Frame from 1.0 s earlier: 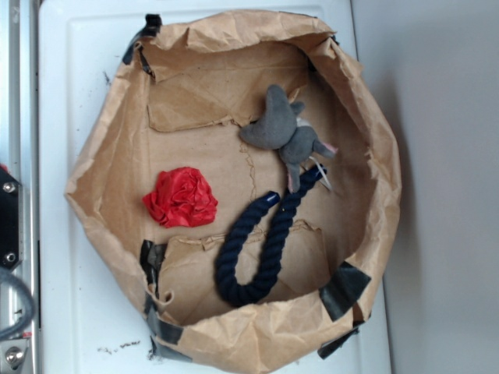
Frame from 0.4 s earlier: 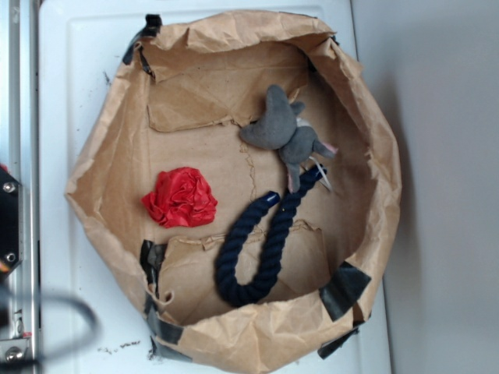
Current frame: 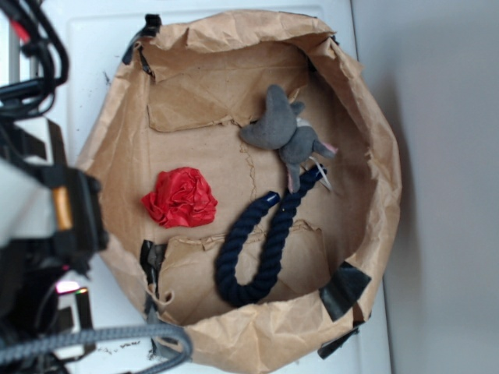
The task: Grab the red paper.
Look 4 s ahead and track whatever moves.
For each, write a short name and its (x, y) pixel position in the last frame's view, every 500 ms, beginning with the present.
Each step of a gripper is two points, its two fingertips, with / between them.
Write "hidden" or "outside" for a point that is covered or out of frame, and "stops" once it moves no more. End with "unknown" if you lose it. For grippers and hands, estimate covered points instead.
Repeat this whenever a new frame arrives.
crumpled red paper: (180, 198) hidden hidden hidden hidden hidden hidden hidden (157, 171)
black robot gripper: (58, 136)/(83, 305) (108, 129)/(117, 285) (158, 122)/(151, 265) (208, 114)/(184, 246) (201, 151)/(186, 248) (187, 189)/(181, 237) (180, 195)/(175, 232) (164, 199)/(159, 239) (173, 150)/(157, 195)

